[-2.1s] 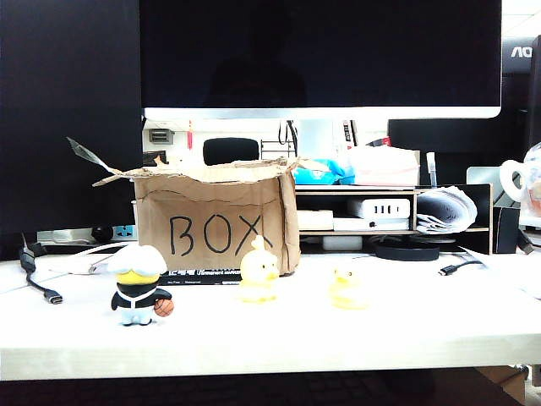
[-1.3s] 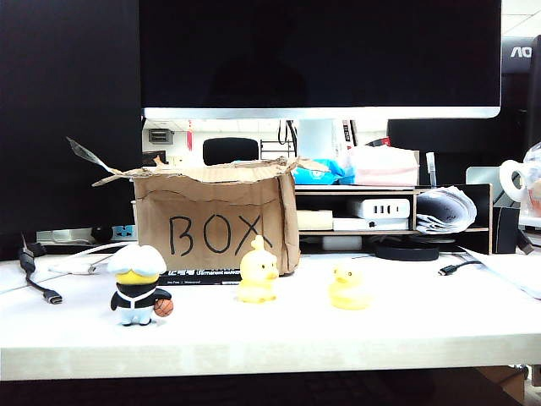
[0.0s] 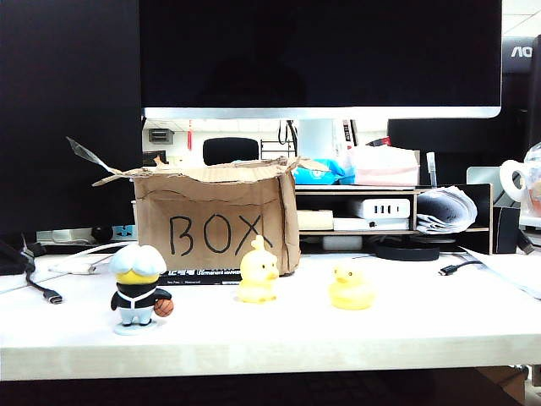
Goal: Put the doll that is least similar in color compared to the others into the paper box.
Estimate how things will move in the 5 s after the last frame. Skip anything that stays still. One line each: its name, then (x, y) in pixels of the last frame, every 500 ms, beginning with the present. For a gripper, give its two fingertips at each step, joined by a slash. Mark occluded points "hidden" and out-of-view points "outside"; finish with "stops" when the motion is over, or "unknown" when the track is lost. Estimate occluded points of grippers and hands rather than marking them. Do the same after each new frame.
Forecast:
black and white doll with basketball: (138, 288) (138, 288) (138, 288) (138, 288) (138, 288) (138, 288) (139, 286) (142, 281) (147, 160) (169, 63) (215, 101)
robot's left gripper: (25, 256)/(25, 256) (24, 255)/(24, 255) (24, 255)/(24, 255) (24, 256)/(24, 256) (24, 255)/(24, 255) (24, 255)/(24, 255) (24, 255)/(24, 255) (24, 255)/(24, 255) (24, 255)/(24, 255) (24, 256)/(24, 256) (4, 210)/(4, 210)
robot's right gripper: outside (349, 111)/(349, 112) (138, 173)/(180, 191) (84, 184)/(164, 201) (88, 264)/(168, 259) (81, 303)/(162, 291) (108, 297)/(144, 291) (115, 294)/(147, 288) (106, 155)/(138, 162) (171, 54)/(194, 64) (217, 111)/(238, 116)

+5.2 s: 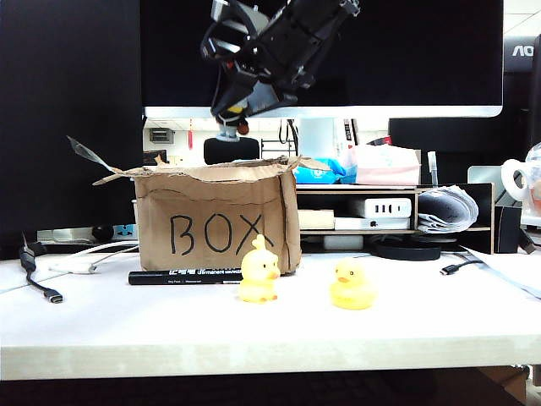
robot's right gripper: (215, 115)/(236, 119) (209, 122)/(237, 127) (257, 46)/(257, 46) outside outside outside outside outside outside outside outside

